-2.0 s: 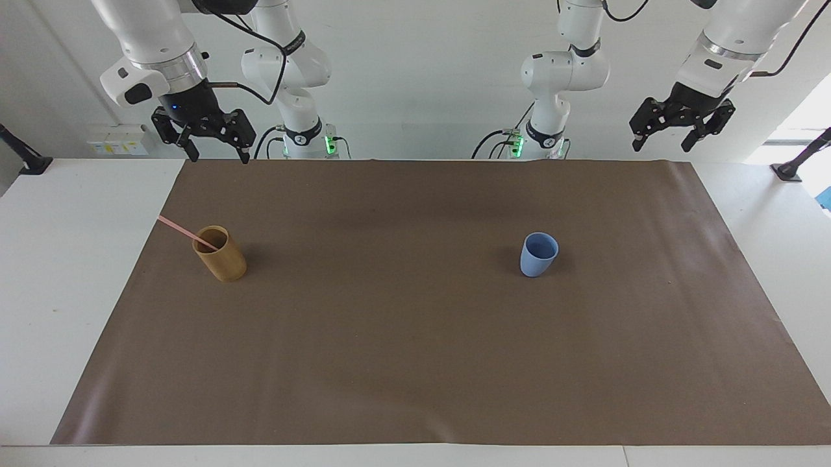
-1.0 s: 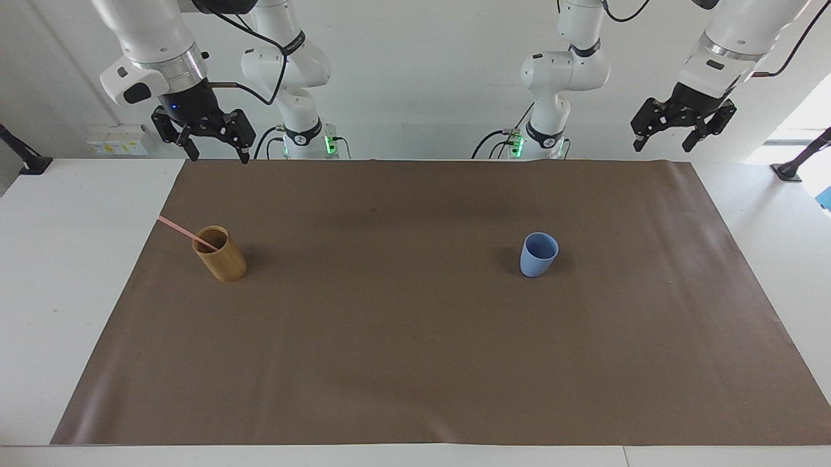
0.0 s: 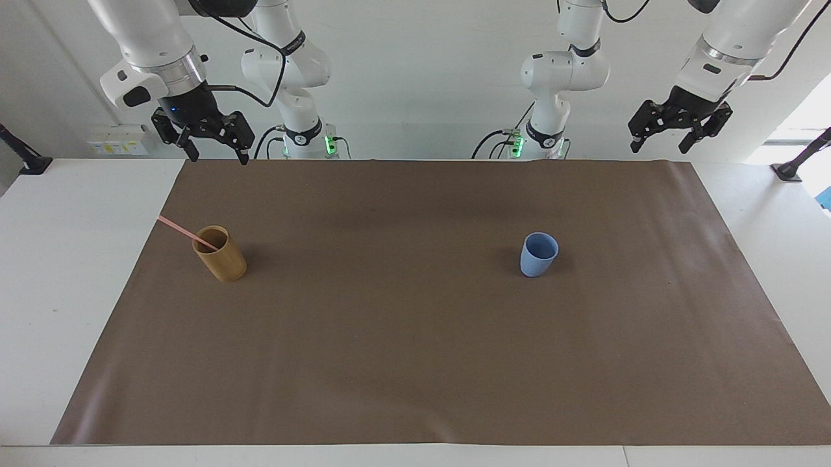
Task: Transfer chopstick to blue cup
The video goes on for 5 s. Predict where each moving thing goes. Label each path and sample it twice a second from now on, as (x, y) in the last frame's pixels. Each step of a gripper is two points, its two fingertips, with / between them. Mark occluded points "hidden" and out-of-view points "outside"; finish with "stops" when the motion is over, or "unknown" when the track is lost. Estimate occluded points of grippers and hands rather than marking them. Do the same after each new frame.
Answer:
blue cup: (539, 254) (539, 254) (539, 254) (539, 254) (539, 254) (539, 250) (497, 235) (443, 230) (413, 234) (400, 239) (400, 240)
robot's left gripper: (638, 149)/(683, 149) (614, 187)/(656, 188) (569, 225)/(607, 225) (543, 243)/(578, 242) (545, 250)/(570, 249) (554, 252)/(556, 252) (526, 231)/(528, 231) (445, 227)/(447, 227) (427, 232)/(429, 232) (412, 238)/(414, 238) (411, 238)/(415, 238)

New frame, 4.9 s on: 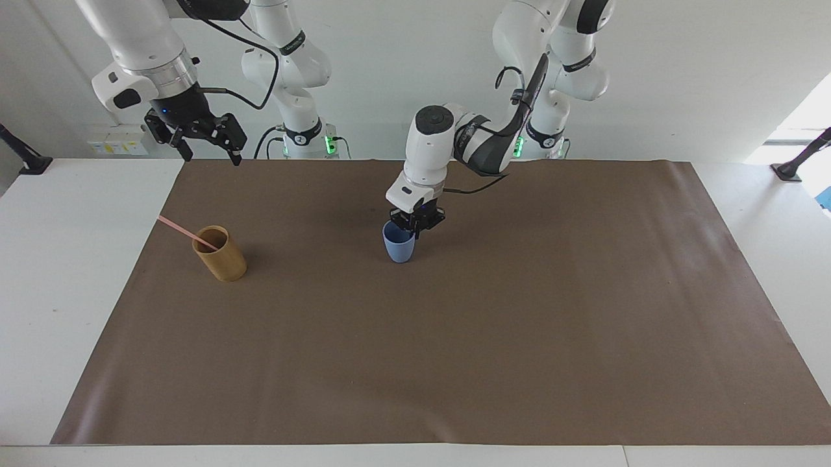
pink chopstick: (192, 236) (192, 236) (192, 236) (192, 236) (192, 236) (192, 237) (191, 237) (192, 237) (196, 239) (200, 231) (200, 211)
robot's left gripper: (411, 238)/(415, 238) (402, 238)/(431, 236) (452, 243)/(489, 238) (538, 243)/(577, 238) (618, 218)/(659, 215) (651, 186)/(694, 183) (655, 162)/(700, 160) (650, 154)/(696, 152) stops
robot's right gripper: (191, 158)/(236, 162) (185, 159)/(231, 163) (156, 176)/(201, 178) (143, 201)/(183, 196) (153, 216)/(188, 208) (163, 218)/(184, 213) (159, 221)/(180, 216) (152, 227)/(174, 223) (167, 226)/(170, 225) (171, 217)/(175, 216) (168, 183)/(173, 183)

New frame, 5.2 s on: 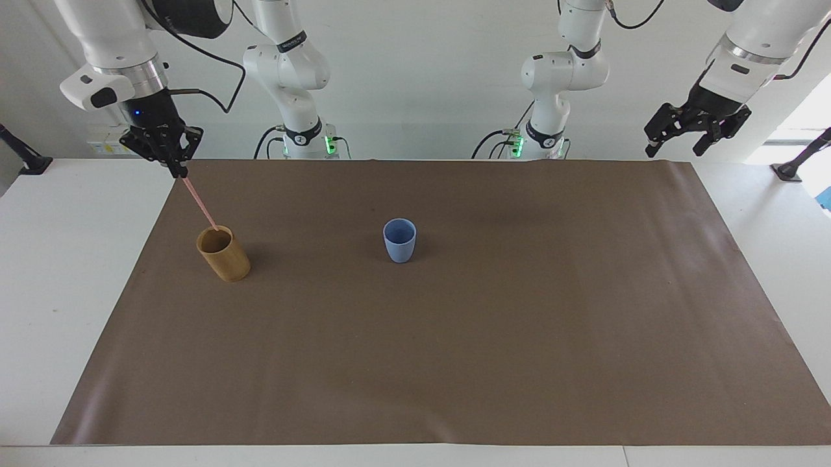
pink chopstick: (200, 204) (272, 193) (351, 187) (382, 191) (394, 207) (393, 217) stops
robot's right gripper: (179, 174)/(184, 174) (267, 158)/(272, 158) (342, 152)/(347, 151) (374, 165)/(378, 164) (386, 184)/(390, 183) (387, 191)/(391, 189) (377, 194)/(401, 185) (325, 192)/(368, 181) (263, 165)/(311, 159) (237, 162)/(287, 162) (223, 158)/(272, 160)

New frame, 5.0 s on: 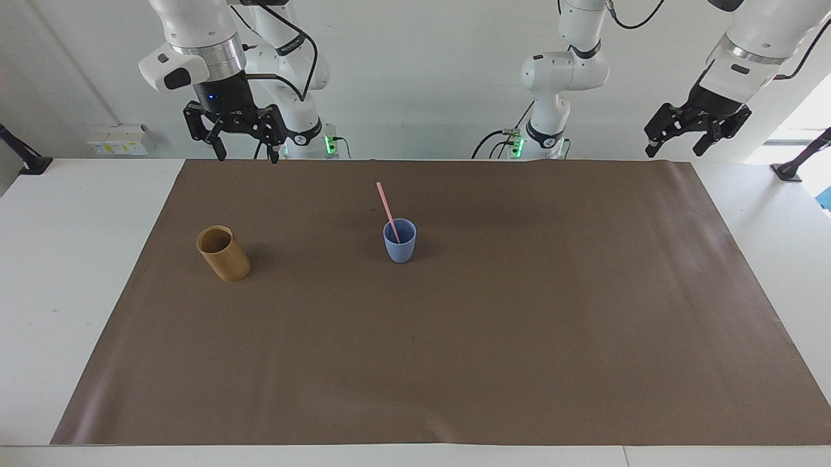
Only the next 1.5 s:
robot's right gripper: (224, 158)/(273, 160) (213, 153)/(260, 157) stops

